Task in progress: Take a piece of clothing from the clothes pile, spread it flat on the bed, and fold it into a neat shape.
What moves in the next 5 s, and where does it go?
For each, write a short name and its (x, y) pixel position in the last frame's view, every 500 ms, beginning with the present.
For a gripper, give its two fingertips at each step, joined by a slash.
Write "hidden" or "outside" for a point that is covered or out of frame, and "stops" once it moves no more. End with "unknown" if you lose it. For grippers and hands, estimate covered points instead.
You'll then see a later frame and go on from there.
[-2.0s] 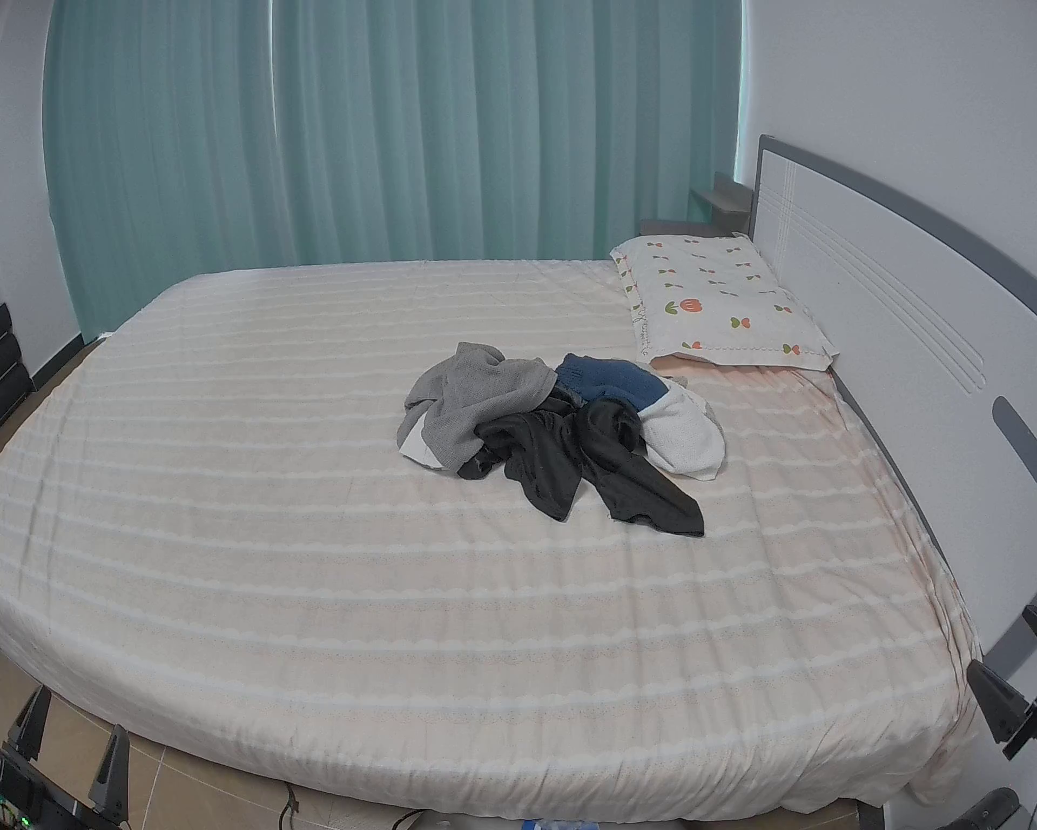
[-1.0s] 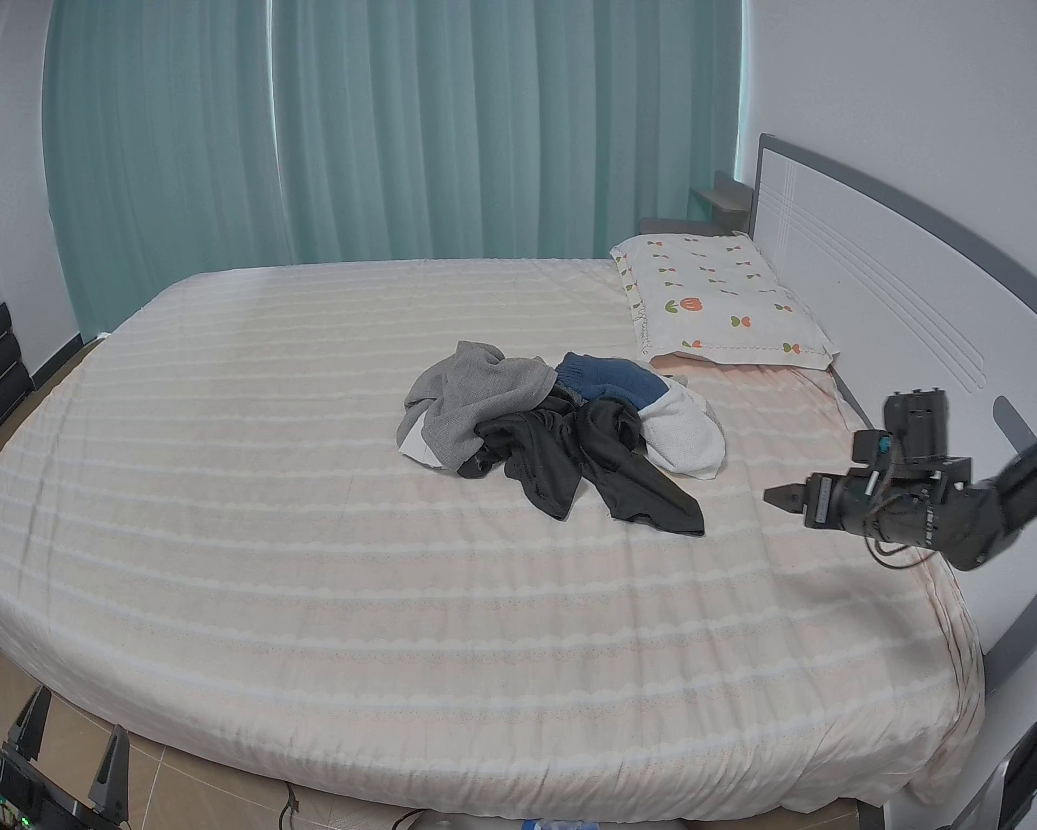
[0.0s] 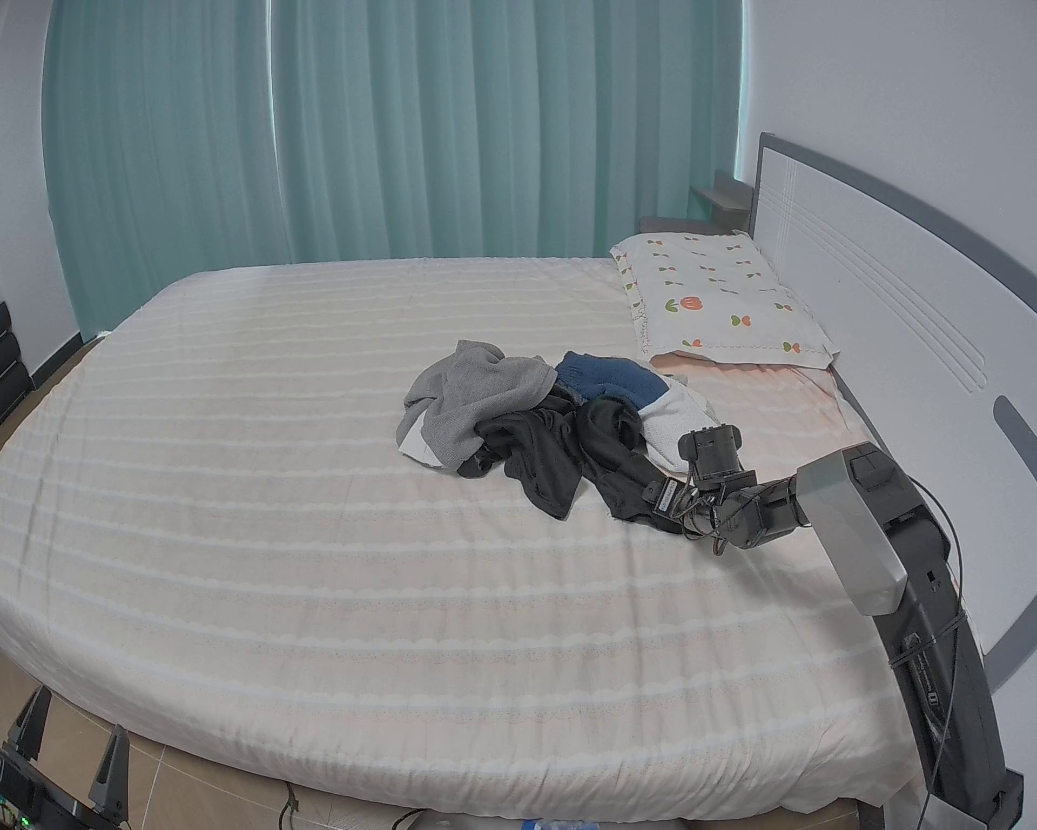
black T-shirt: (587, 459) (588, 459) (588, 465) (603, 480) (656, 540) (663, 543) (659, 548) (656, 551) (655, 541) (649, 531) (651, 528)
robot's left gripper: (49, 690)/(122, 729) (49, 690)/(122, 729) (49, 690)/(122, 729) (49, 690)/(122, 729) (49, 689)/(124, 731) outside/(34, 652) (86, 531)/(161, 567) (281, 525)/(370, 552) (410, 552)/(500, 571) (459, 548)/(544, 560) (481, 546)/(561, 549)
robot's right gripper: (649, 489)/(703, 514) (676, 506)/(681, 508) (692, 516)/(696, 517) (704, 502)/(707, 504) (775, 516)/(776, 519) (788, 509)/(789, 511) (772, 524)/(773, 527) (769, 528)/(770, 531) (762, 485)/(763, 488) (734, 432)/(735, 436) (726, 413)/(726, 416)

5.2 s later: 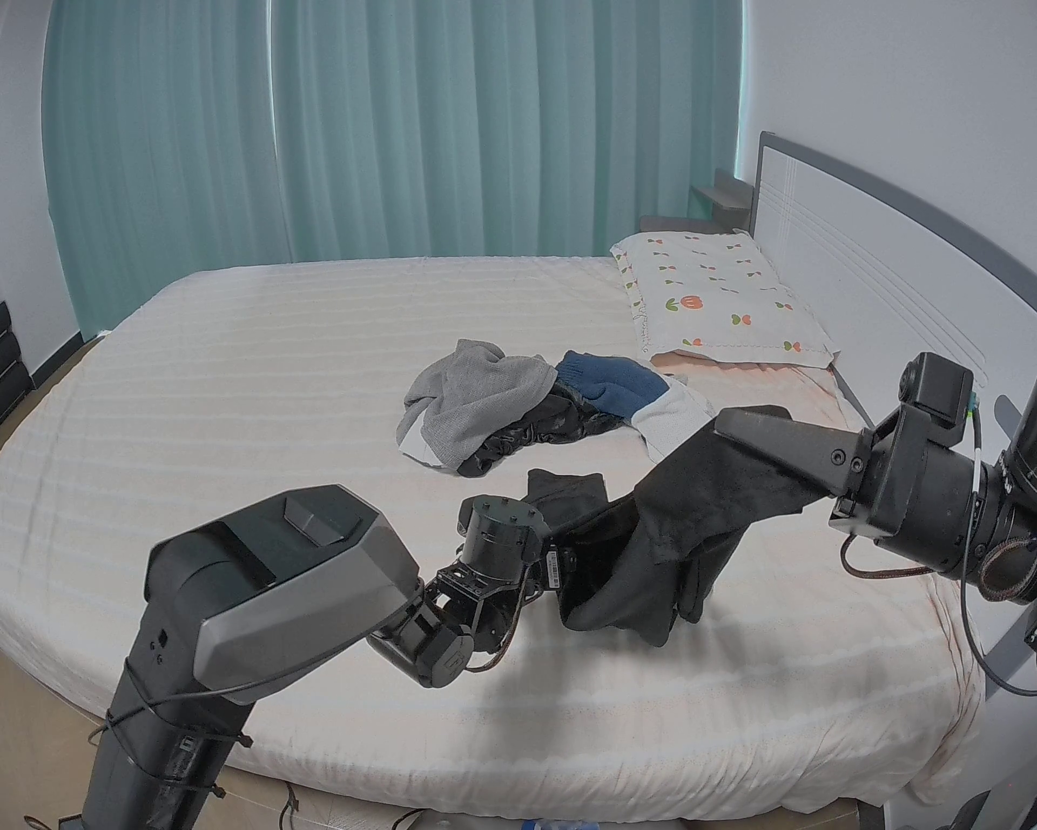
black T-shirt: (651, 527) (636, 533) (620, 539) (608, 543) (600, 550) (596, 554) (596, 542) (596, 529) (591, 524) stops
robot's left gripper: (487, 541)/(564, 537) (494, 535)/(507, 532) (453, 478)/(458, 475) (377, 456)/(381, 451) (368, 514)/(372, 509) (369, 515)/(373, 511) (363, 504)/(366, 500) (354, 491)/(357, 486) (345, 480)/(348, 475) (339, 473)/(342, 468) (335, 468)/(337, 463)
robot's right gripper: (730, 403)/(731, 406) (745, 396)/(745, 399) (733, 398)/(734, 401) (781, 358)/(784, 362) (771, 386)/(775, 389) (757, 409)/(761, 412) (752, 418)/(756, 421) (750, 408)/(754, 411) (747, 395)/(751, 398) (746, 386)/(748, 389) (748, 371)/(750, 375)

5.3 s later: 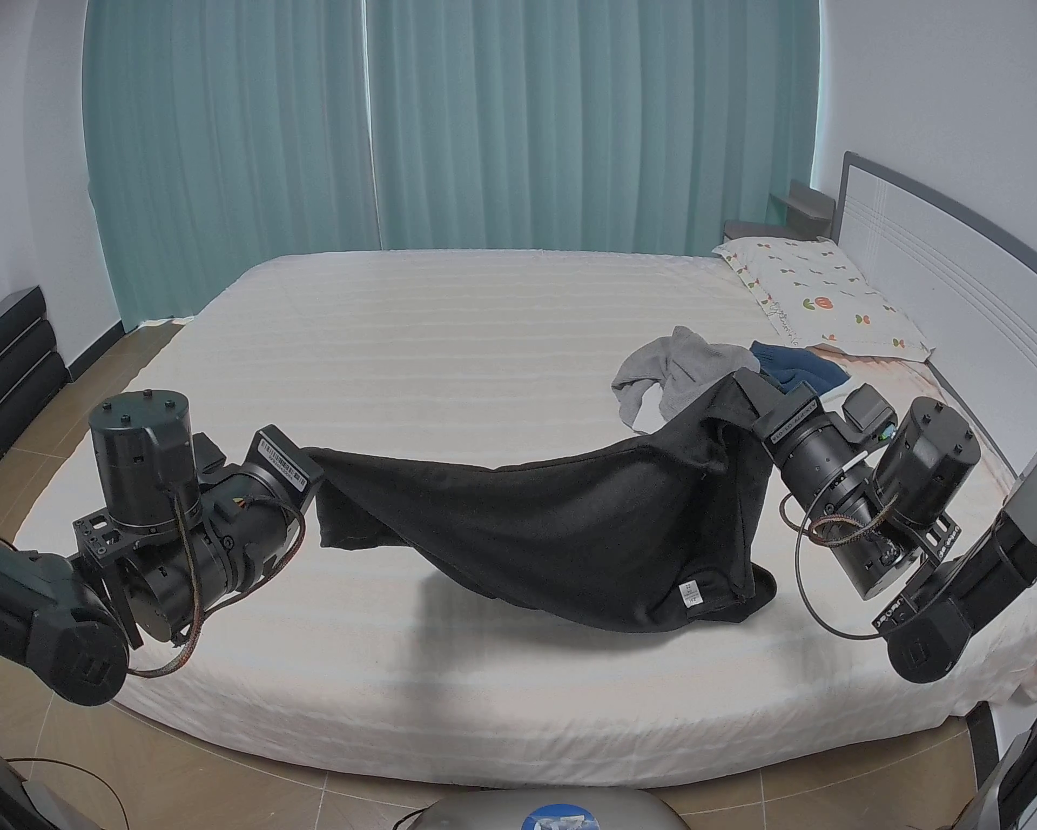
black T-shirt: (591, 522) (596, 519) (599, 522) (604, 531) (600, 493) (567, 440) (568, 423) (568, 458) (569, 512) (564, 572) (567, 603)
robot's left gripper: (329, 466)/(332, 461) (328, 467)/(330, 462) (331, 474)/(334, 469) (335, 476)/(338, 471) (322, 455)/(326, 450) (274, 364)/(277, 358) (305, 312)/(309, 306) (358, 348)/(362, 343) (404, 353)/(407, 349) (433, 423)/(436, 420) (396, 497)/(447, 452)
robot's right gripper: (748, 367)/(750, 370) (757, 356)/(759, 361) (761, 354)/(763, 358) (757, 357)/(759, 361) (797, 309)/(799, 313) (881, 142)/(883, 148) (827, 87)/(831, 92) (772, 157)/(776, 161) (741, 226)/(745, 229) (713, 327)/(716, 330) (673, 411)/(727, 435)

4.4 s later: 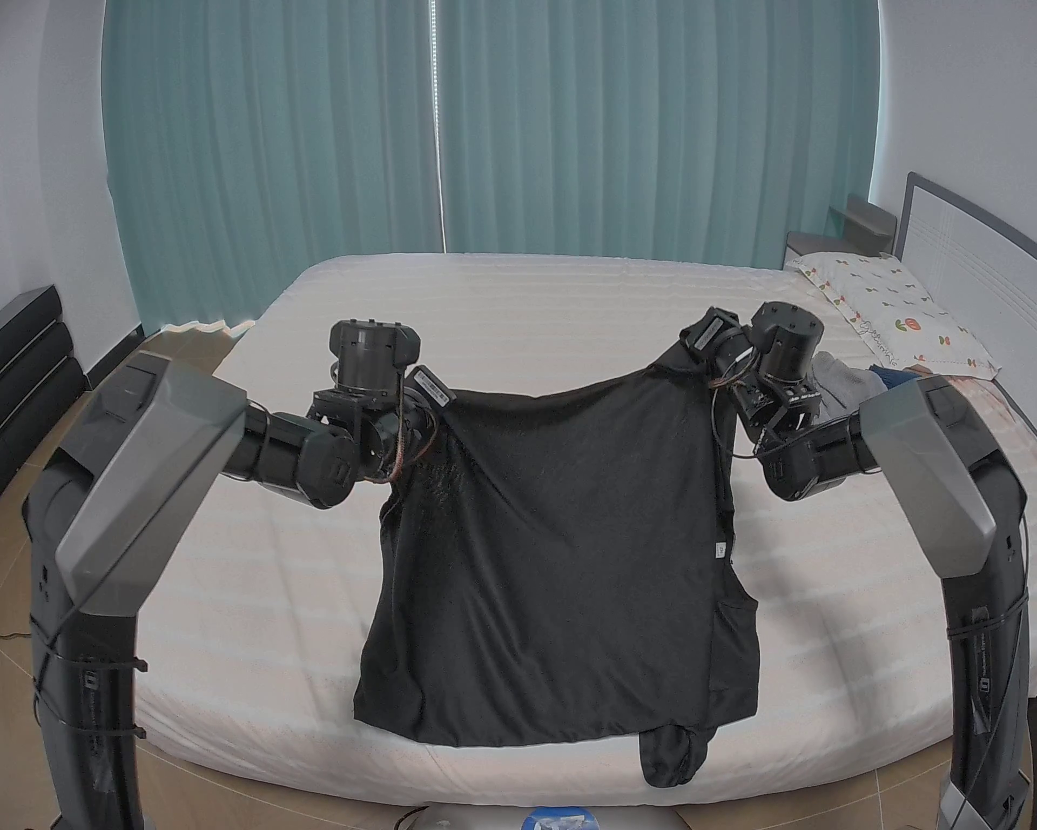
black T-shirt: (564, 564) (567, 601) (569, 611) (569, 611) (569, 611) (569, 611) (569, 600) (570, 590) (570, 583) stops
robot's left gripper: (428, 410)/(431, 407) (409, 486)/(451, 446) (362, 533)/(412, 492) (346, 572)/(392, 524) (345, 595)/(381, 535) (340, 652)/(385, 598) (344, 660)/(393, 607) (352, 681)/(406, 633) (356, 681)/(413, 635) (374, 672)/(389, 661) (319, 652)/(324, 650)
robot's right gripper: (716, 308)/(720, 310) (677, 395)/(722, 417) (713, 434)/(762, 461) (734, 438)/(775, 475) (739, 484)/(775, 527) (752, 517)/(786, 563) (748, 520)/(782, 566) (745, 524)/(780, 570) (744, 525)/(780, 570) (740, 534)/(778, 576) (724, 594)/(774, 621)

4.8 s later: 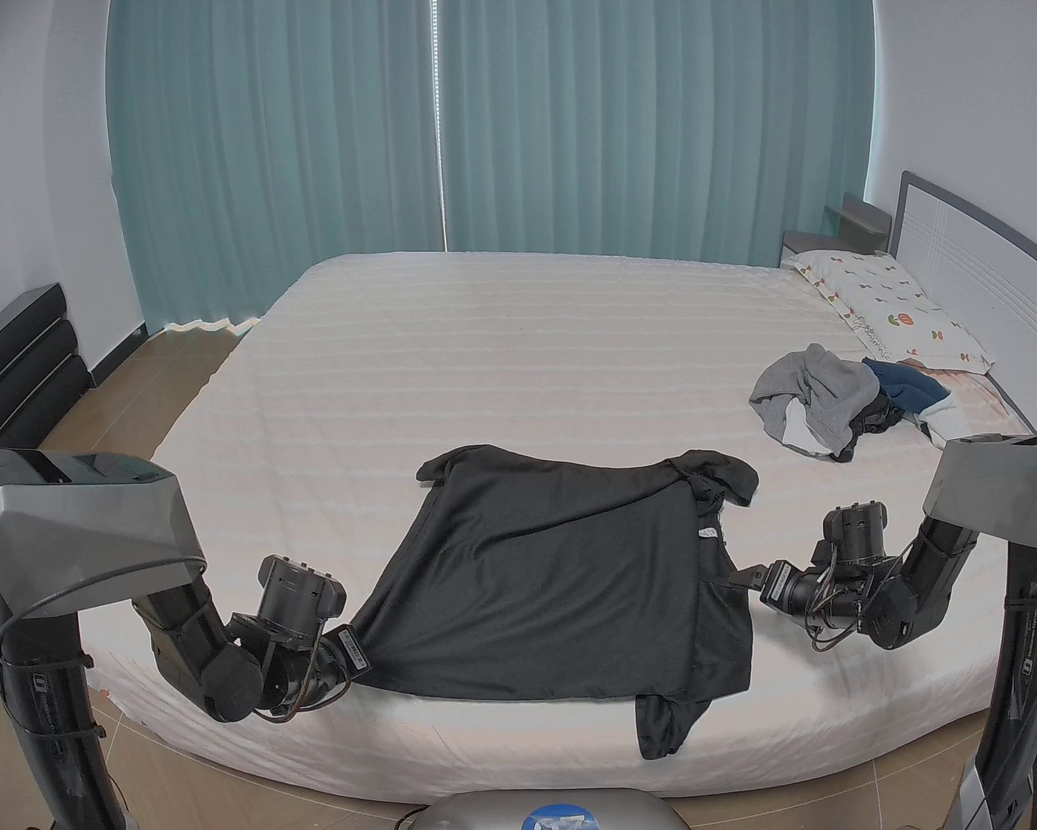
black T-shirt: (567, 580) (564, 578) (560, 576) (559, 576) (558, 576) (557, 571) (558, 560) stops
robot's left gripper: (343, 663)/(348, 660) (291, 639)/(296, 637) (286, 646)/(291, 644) (298, 674)/(303, 672) (301, 673)/(305, 672) (302, 647)/(307, 645) (296, 610)/(300, 607) (298, 593)/(301, 589) (300, 602)/(303, 599) (304, 617)/(308, 614) (305, 626)/(309, 623)
robot's right gripper: (734, 571)/(781, 602) (711, 606)/(761, 632) (750, 588)/(752, 590) (759, 553)/(762, 555) (734, 540)/(768, 577) (727, 576)/(758, 597) (736, 525)/(738, 527) (697, 485)/(723, 511) (699, 521)/(742, 556) (661, 581)/(710, 608) (701, 607)/(704, 608)

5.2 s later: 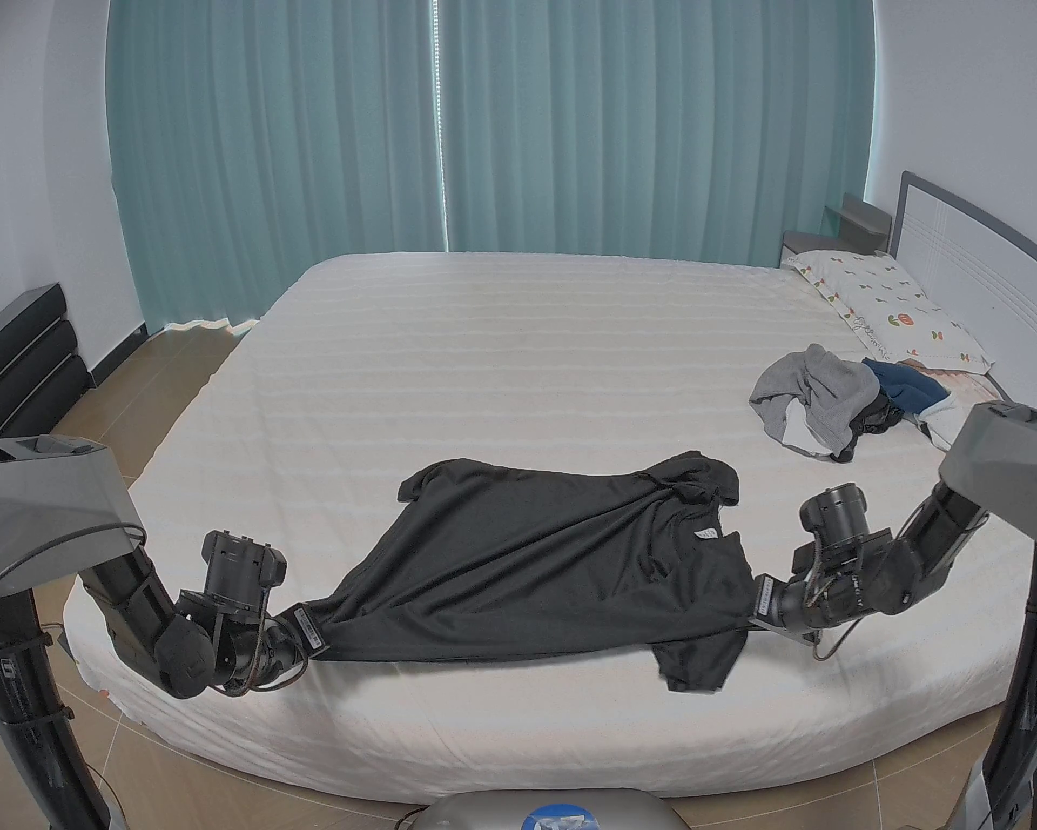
black T-shirt: (559, 567) (572, 608) (579, 635) (579, 646) (580, 658) (580, 665) (580, 665) (580, 665) (574, 660) stops
robot's left gripper: (305, 645)/(310, 642) (313, 722)/(319, 721) (302, 748)/(359, 743) (312, 705)/(390, 679) (329, 626)/(386, 572) (343, 554)/(390, 499) (348, 574)/(394, 526) (373, 555)/(390, 537) (364, 465)/(366, 461) (351, 465)/(354, 462) (335, 501)/(368, 457)
robot's right gripper: (741, 616)/(744, 618) (828, 682)/(831, 682) (833, 693)/(849, 693) (780, 615)/(838, 632) (729, 525)/(770, 573) (727, 537)/(762, 589) (725, 543)/(760, 595) (725, 544)/(760, 596) (725, 543)/(760, 595) (725, 542)/(760, 594) (726, 515)/(754, 571)

